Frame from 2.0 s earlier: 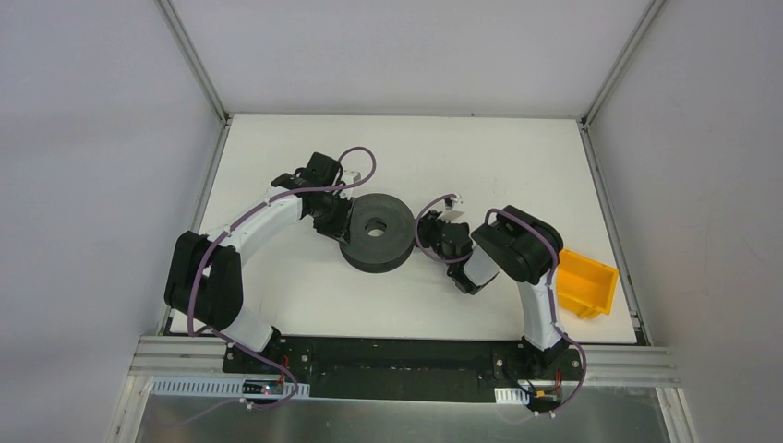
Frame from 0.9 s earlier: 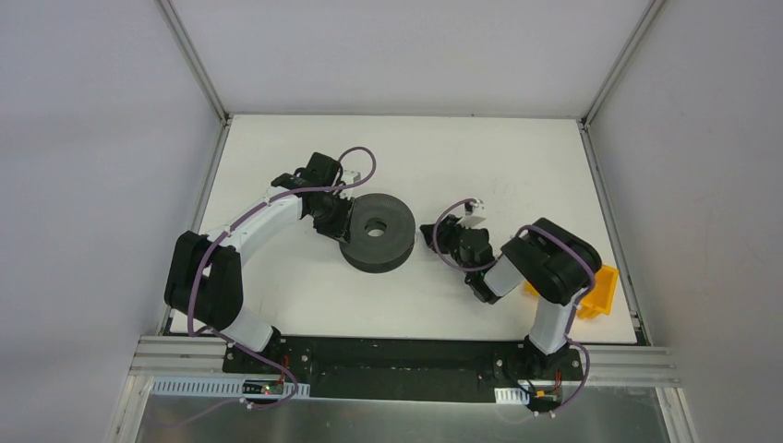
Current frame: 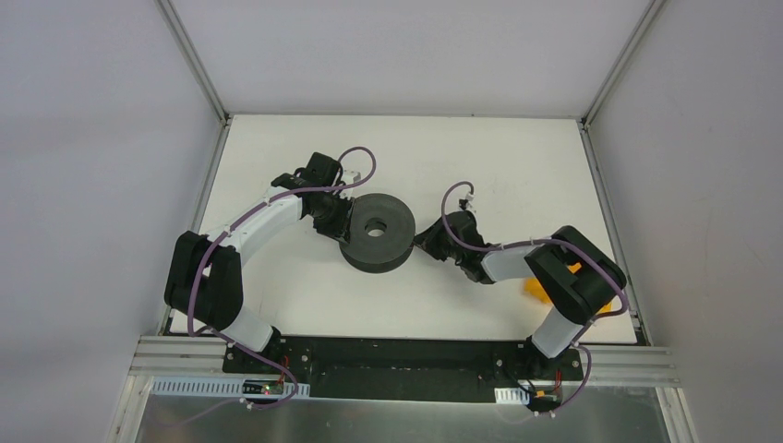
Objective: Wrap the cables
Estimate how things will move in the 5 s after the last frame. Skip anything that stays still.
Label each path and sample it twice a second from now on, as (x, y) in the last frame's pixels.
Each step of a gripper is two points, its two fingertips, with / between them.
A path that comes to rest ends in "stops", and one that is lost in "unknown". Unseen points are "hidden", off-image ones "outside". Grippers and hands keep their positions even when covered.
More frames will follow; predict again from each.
robot's left gripper: (343, 238)/(349, 239) (343, 238)/(349, 240) (343, 239)/(349, 240) (343, 239)/(348, 240) (343, 239)/(348, 240) (342, 238)/(347, 240) (332, 231)/(338, 232) stops
robot's right gripper: (413, 238)/(415, 240) (418, 223)/(421, 224) (410, 213)/(413, 214) (416, 210)/(420, 213) (437, 221)/(441, 220) (431, 213)/(434, 206) (422, 233)/(423, 224) (414, 242)/(414, 237) (420, 241)/(420, 241) (419, 234)/(419, 234) (412, 224)/(412, 224)

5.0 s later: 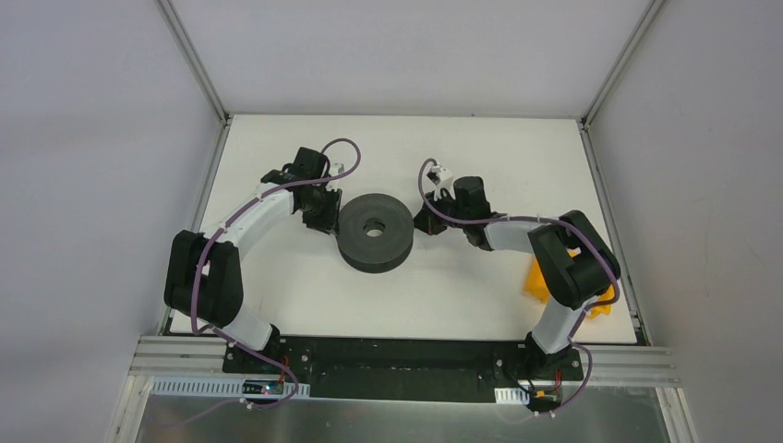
dark grey spool: (374, 233) (374, 233) (374, 233) (374, 233) (374, 233) (374, 233) (372, 235) (371, 236) (370, 239) (368, 248) (368, 248)
robot's right gripper: (410, 223)/(410, 223) (401, 218)/(401, 218) (395, 212)/(395, 212) (403, 205)/(403, 206) (404, 204)/(405, 205) (401, 205)/(401, 205) (387, 211)/(387, 211) (388, 215)/(389, 217) (394, 209)/(399, 215) (411, 211)/(416, 217) (419, 237)/(420, 239)

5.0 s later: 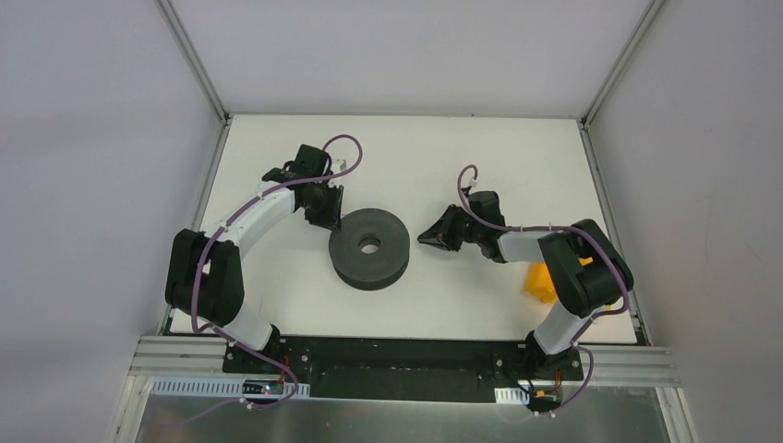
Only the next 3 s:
robot's left gripper: (335, 226)/(340, 227) (335, 227)/(340, 227) (335, 227)/(340, 227) (334, 225)/(338, 226) (314, 209)/(318, 209) (293, 199)/(312, 203) (281, 221)/(316, 230)
robot's right gripper: (419, 238)/(420, 239) (402, 235)/(403, 236) (397, 233)/(398, 234) (398, 232)/(399, 234) (422, 228)/(425, 230) (451, 211)/(481, 218) (485, 240)/(515, 248)

